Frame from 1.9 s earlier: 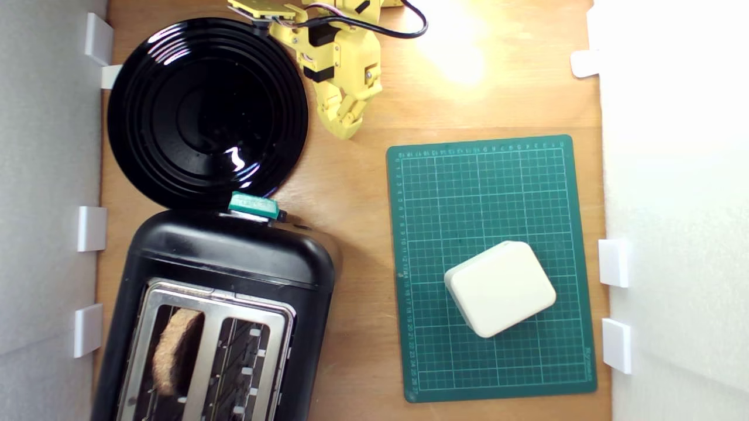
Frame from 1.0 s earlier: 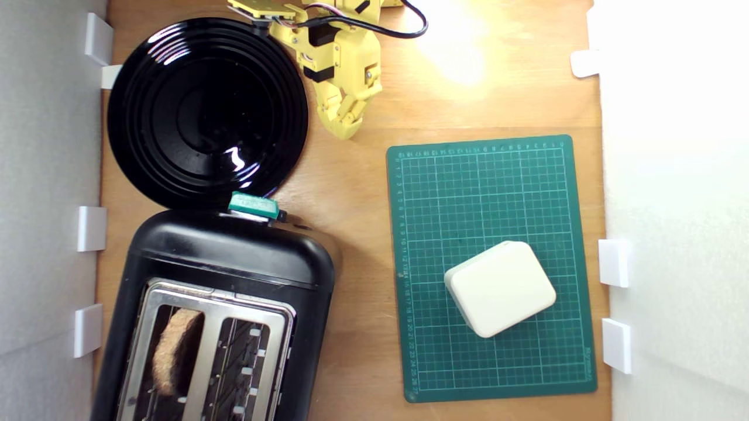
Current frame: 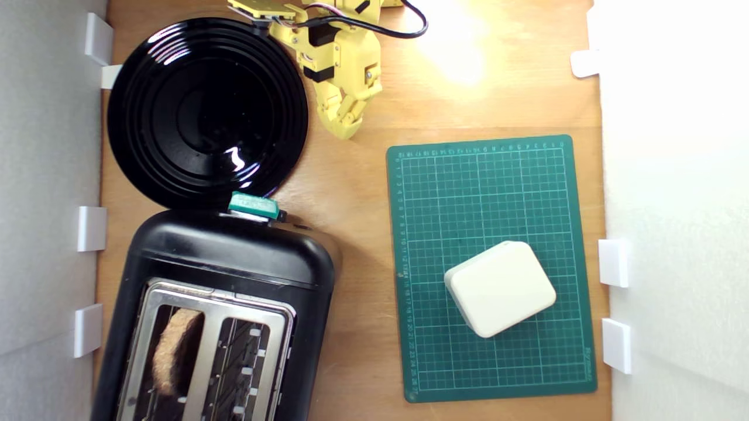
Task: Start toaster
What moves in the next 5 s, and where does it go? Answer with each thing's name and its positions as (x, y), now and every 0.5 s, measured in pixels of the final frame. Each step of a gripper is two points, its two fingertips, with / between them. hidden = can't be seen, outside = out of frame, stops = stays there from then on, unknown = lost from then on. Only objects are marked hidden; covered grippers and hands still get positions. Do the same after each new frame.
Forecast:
slice of bread: (177, 352) (177, 352) (177, 352) (177, 352) (177, 352) (177, 352) (177, 352) (177, 352) (182, 350) (188, 347) (194, 343)
yellow gripper: (341, 137)/(346, 138) (340, 137)/(345, 138) (313, 125)/(320, 127) (274, 128)/(282, 130) (255, 164)/(263, 167) (248, 188)/(256, 191) (245, 200)/(253, 203) (244, 205)/(252, 207) (250, 206)/(258, 208) (255, 209)/(264, 211) (259, 210)/(267, 213)

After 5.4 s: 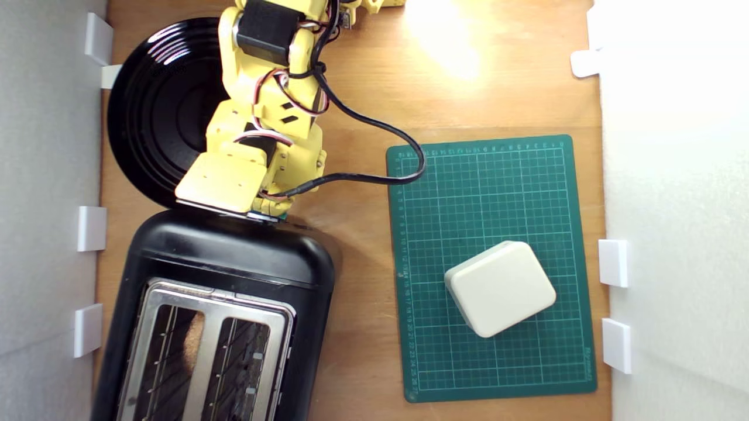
yellow gripper: (262, 212)/(270, 214) (266, 213)/(274, 215) (266, 213)/(274, 215) (266, 214)/(274, 216) (267, 217)/(275, 218) (267, 218)/(275, 219) (267, 218)/(275, 219) (267, 218)/(275, 220) (268, 215)/(276, 218) (272, 208)/(280, 209) (301, 183)/(309, 184)

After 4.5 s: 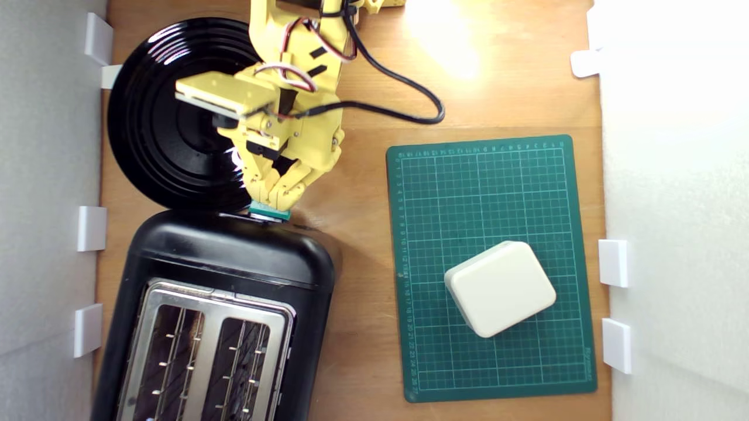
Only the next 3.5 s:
yellow gripper: (272, 208)/(280, 209) (301, 183)/(309, 184) (331, 157)/(339, 158) (346, 144)/(354, 145) (350, 139)/(356, 140) stops

